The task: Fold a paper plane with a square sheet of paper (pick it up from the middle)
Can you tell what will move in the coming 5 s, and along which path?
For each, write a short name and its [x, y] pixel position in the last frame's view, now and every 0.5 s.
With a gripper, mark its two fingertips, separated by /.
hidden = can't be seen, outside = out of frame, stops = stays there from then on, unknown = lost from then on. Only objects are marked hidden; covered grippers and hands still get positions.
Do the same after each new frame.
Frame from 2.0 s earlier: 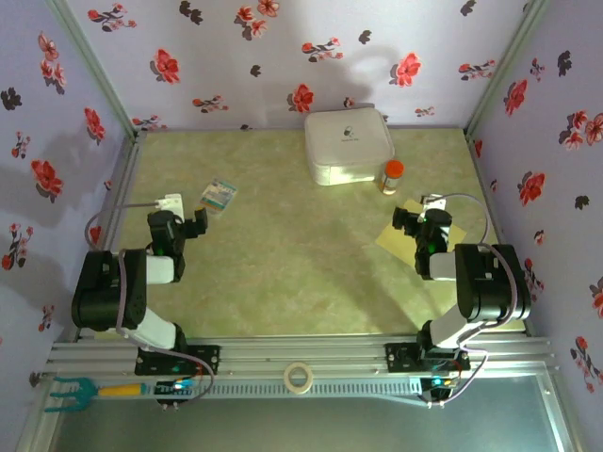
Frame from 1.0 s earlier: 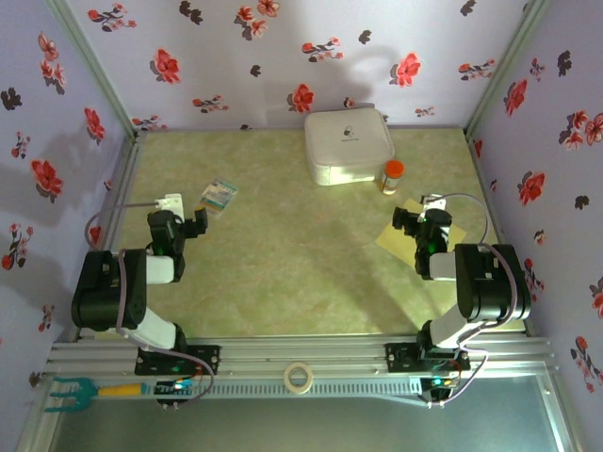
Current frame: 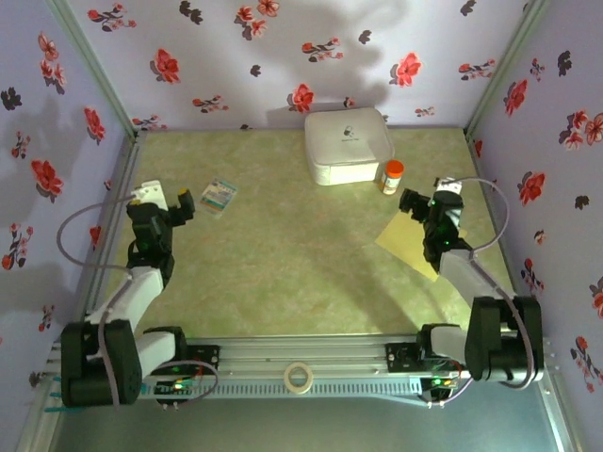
yellow square paper sheet: [421, 238] [421, 238] [421, 238] [401, 241] [380, 247] [361, 255] [350, 252] [314, 254] [307, 256] [302, 257] [302, 257]
robot's left gripper: [144, 197]/[179, 187] [144, 211]/[175, 194] [170, 216]/[197, 200] [184, 220]/[210, 205] [198, 222]/[224, 209] [223, 229]/[250, 220] [227, 229]/[256, 221] [211, 225]/[243, 219] [232, 226]/[261, 220] [275, 235]/[308, 233] [285, 248]/[318, 250]
robot's right gripper: [417, 188]/[450, 199] [414, 207]/[438, 228] [405, 223]/[427, 244] [395, 226]/[414, 245] [341, 245]/[364, 258] [363, 238]/[386, 254] [350, 243]/[372, 256] [313, 244]/[336, 252] [320, 229]/[343, 241] [366, 234]/[388, 252] [367, 237]/[391, 255]

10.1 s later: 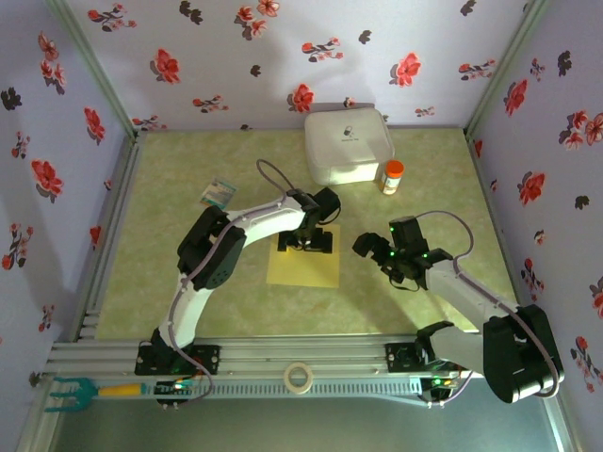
yellow square paper sheet: [304, 254] [304, 254] [305, 254] [304, 254] [308, 253] [320, 244] [326, 240] [322, 245] [319, 250] stops
robot's left gripper: [293, 249]/[324, 249] [293, 249]/[322, 249] [294, 249]/[322, 250] [298, 249]/[319, 250] [307, 248]/[317, 248] [319, 230]/[328, 227] [327, 235]/[334, 231] [318, 248]/[328, 243] [307, 248]/[323, 243] [300, 248]/[313, 245] [300, 248]/[314, 246]
robot's right gripper: [360, 242]/[384, 260] [360, 242]/[384, 260] [360, 242]/[384, 260] [360, 242]/[384, 260] [362, 241]/[387, 259] [368, 233]/[392, 253] [362, 225]/[381, 241] [356, 227]/[373, 242] [354, 228]/[371, 244] stops

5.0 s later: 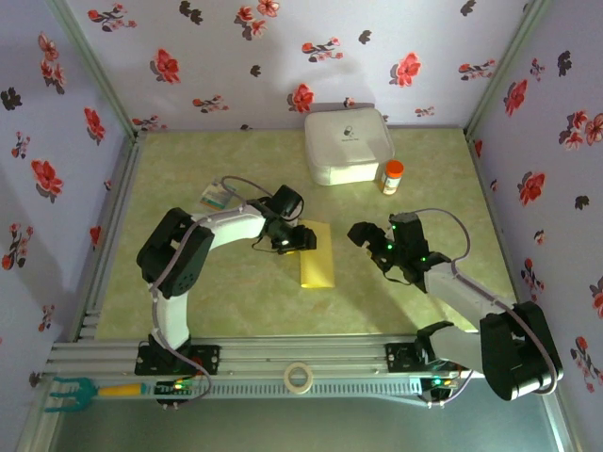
robot's right gripper: [352, 228]/[369, 245] [352, 228]/[369, 245] [352, 228]/[369, 245] [352, 229]/[369, 245] [351, 230]/[368, 247] [345, 236]/[360, 250] [342, 238]/[357, 252] [341, 239]/[354, 250] [333, 245]/[333, 245] [322, 243]/[322, 244] [324, 249]/[324, 250]

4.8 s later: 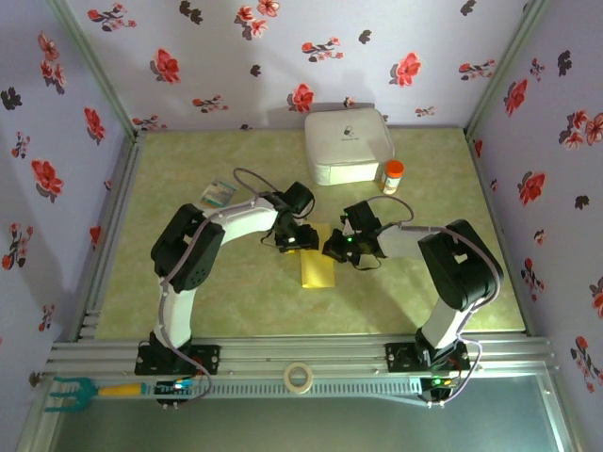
robot's left gripper: [299, 250]/[315, 248] [299, 234]/[315, 231] [316, 239]/[316, 239] [313, 243]/[313, 243] [308, 248]/[308, 248] [310, 236]/[310, 236] [307, 237]/[307, 237] [307, 231]/[307, 231] [305, 225]/[305, 225] [299, 217]/[300, 217] [305, 216]/[306, 216]

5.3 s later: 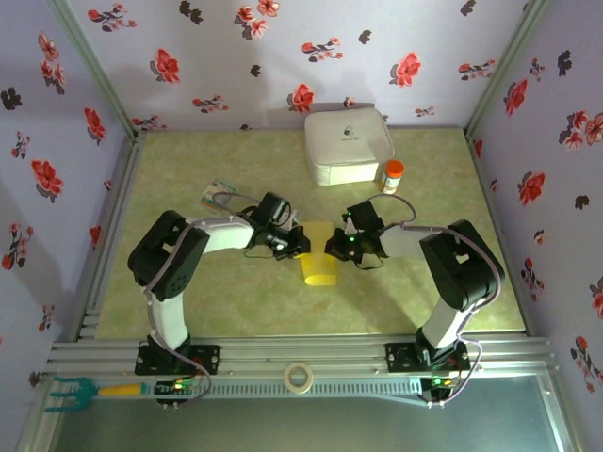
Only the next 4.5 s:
robot's left gripper: [313, 250]/[313, 250] [306, 258]/[306, 258] [300, 254]/[301, 254] [299, 252]/[301, 251] [316, 247]/[318, 247] [311, 269]/[312, 269] [310, 262]/[312, 262] [314, 276]/[314, 276] [309, 281]/[309, 281] [306, 287]/[306, 287]

